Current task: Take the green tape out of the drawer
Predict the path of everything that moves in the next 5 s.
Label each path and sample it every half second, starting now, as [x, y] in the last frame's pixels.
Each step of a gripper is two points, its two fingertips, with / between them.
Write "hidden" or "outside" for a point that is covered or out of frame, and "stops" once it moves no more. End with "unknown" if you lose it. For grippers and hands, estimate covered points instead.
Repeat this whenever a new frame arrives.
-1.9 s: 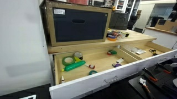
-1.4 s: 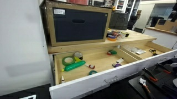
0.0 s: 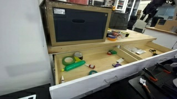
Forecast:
gripper: [145, 22]/[141, 20] [135, 24]/[130, 23] [127, 26]/[122, 25] [121, 29]/[116, 29] [121, 29]/[116, 28] [119, 33]/[114, 33] [113, 44]/[107, 46] [109, 53]/[101, 55] [106, 61]/[99, 65] [103, 65]/[97, 70] [99, 67]/[94, 72]

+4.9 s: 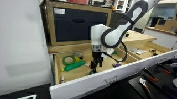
dark green tape roll: [93, 73] [93, 73] [93, 73] [96, 72] [98, 70] [108, 65] [119, 59] [126, 52] [127, 48] [129, 44] [132, 40]
gripper: [100, 67]/[95, 72] [99, 66]/[94, 72] [99, 67]/[95, 73] [98, 68]/[96, 73] [99, 68]/[98, 69] [108, 63]/[107, 65] [122, 58]/[120, 59] [129, 52]/[127, 52] [131, 49]/[129, 49] [133, 44]/[130, 44] [138, 41]/[135, 41]

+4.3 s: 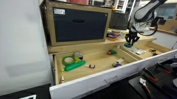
dark green tape roll: [128, 45] [131, 41] [133, 38] [133, 38] [131, 38] [128, 38] [126, 38] [125, 38] stops
gripper: [132, 46]/[129, 46] [137, 42]/[134, 42] [136, 39]/[134, 39] [136, 40]/[134, 39] [134, 39]/[131, 39] [131, 40]/[129, 39] [128, 39]/[127, 38] [127, 39]/[125, 38] [127, 39]/[125, 38] [129, 38]/[124, 36] [130, 36]/[123, 34]

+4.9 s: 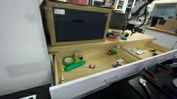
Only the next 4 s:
gripper: [130, 36]/[123, 34] [130, 37]/[122, 37] [128, 39]/[121, 40] [124, 41]/[118, 42] [123, 43]/[117, 44] [127, 40]/[121, 41] [131, 35]/[125, 36] [135, 32]/[128, 32] [147, 23]/[139, 23]

